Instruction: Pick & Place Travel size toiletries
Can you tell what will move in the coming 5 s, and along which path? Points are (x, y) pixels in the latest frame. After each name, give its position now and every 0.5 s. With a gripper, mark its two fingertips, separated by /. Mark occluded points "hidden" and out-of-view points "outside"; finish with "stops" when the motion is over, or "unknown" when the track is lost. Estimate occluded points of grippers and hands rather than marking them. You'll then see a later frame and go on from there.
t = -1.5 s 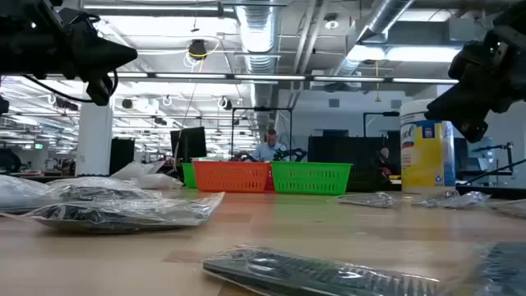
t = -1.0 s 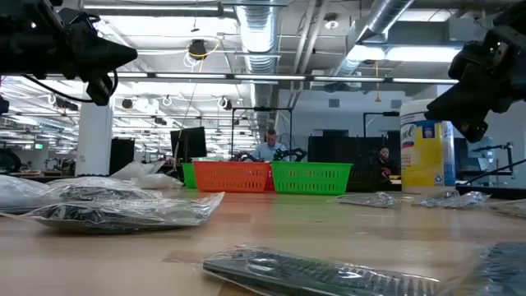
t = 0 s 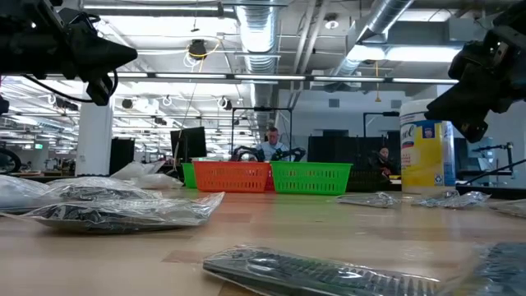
robot's left gripper: (137, 57)/(137, 56) (142, 53)/(142, 52) (143, 43)/(143, 42) (131, 24)/(131, 24) (133, 30)/(133, 30) (146, 18)/(146, 17) outside outside outside outside outside
robot's right gripper: (428, 112)/(426, 118) (428, 112)/(426, 118) (428, 112)/(426, 118) (416, 83)/(414, 90) (408, 37)/(406, 46) (420, 5)/(417, 13) (421, 4)/(417, 12) outside/(418, 8) outside outside outside

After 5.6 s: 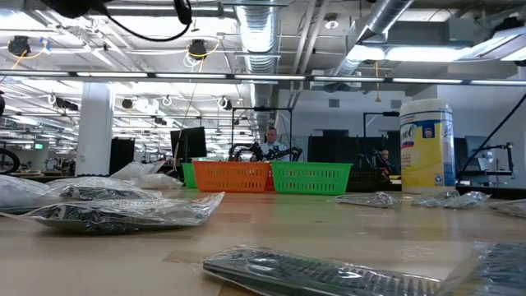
robot's right gripper: outside outside outside outside outside outside outside (346, 33)/(348, 44) (359, 65)/(359, 67) (380, 124)/(383, 126) (361, 145)/(372, 149)

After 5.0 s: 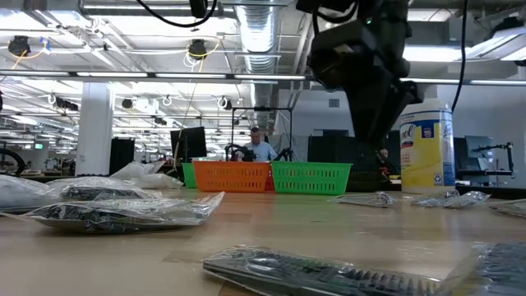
small toiletry in clear plastic wrapper: (367, 200) (367, 200) (367, 200) (367, 200) (367, 200) (366, 200) (365, 200) (365, 200) (365, 200) (390, 176) (381, 119)
robot's right gripper: (361, 145)/(372, 149) (352, 168)/(367, 170) (342, 174)/(359, 176) (357, 179)/(378, 181) (356, 181)/(377, 182) (362, 199)/(384, 198) (352, 197)/(374, 197) (358, 214)/(381, 214) (374, 217)/(388, 216) (392, 180)/(399, 181) (368, 117)/(374, 119)

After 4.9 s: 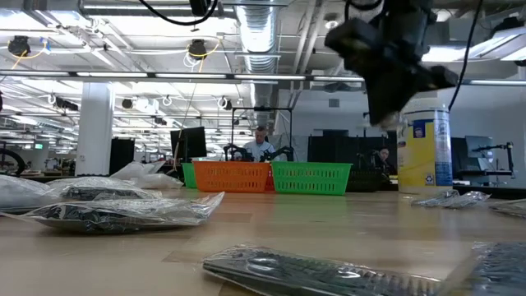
small toiletry in clear plastic wrapper: (385, 123) (351, 97) (341, 106) (347, 119) (348, 137) (359, 147) (355, 147) (353, 147) (353, 148) (352, 149) hidden
robot's right gripper: (374, 125)/(379, 127) (341, 96)/(346, 99) (335, 108)/(339, 110) (345, 117)/(349, 118) (347, 141)/(351, 142) (359, 150)/(363, 150) (351, 149)/(355, 149) (353, 150)/(355, 150) (353, 150)/(352, 149) (353, 152)/(352, 151) (353, 180)/(352, 180)

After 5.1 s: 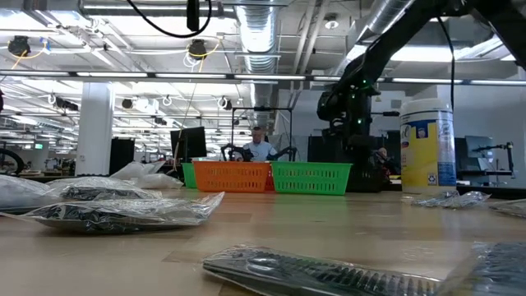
robot's right gripper: (354, 180)/(353, 180) (356, 180)/(355, 180) (352, 180)/(350, 178) (351, 177)/(350, 174) (356, 174)/(354, 171) (351, 131)/(351, 128) (360, 89)/(361, 88) (368, 64)/(370, 68) (376, 51)/(381, 59) (400, 32)/(406, 42) (461, 27)/(468, 36)

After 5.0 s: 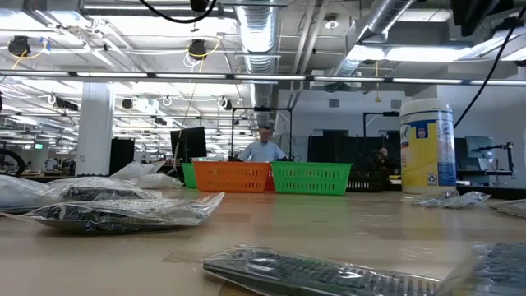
dark gray barcode scanner: hidden hidden hidden hidden hidden hidden hidden (516, 192) (493, 192) (456, 192) (448, 192)
robot's right gripper: (461, 27)/(468, 36) outside/(515, 3) outside outside outside outside outside outside outside (487, 151)/(522, 169) (450, 176)/(455, 178)

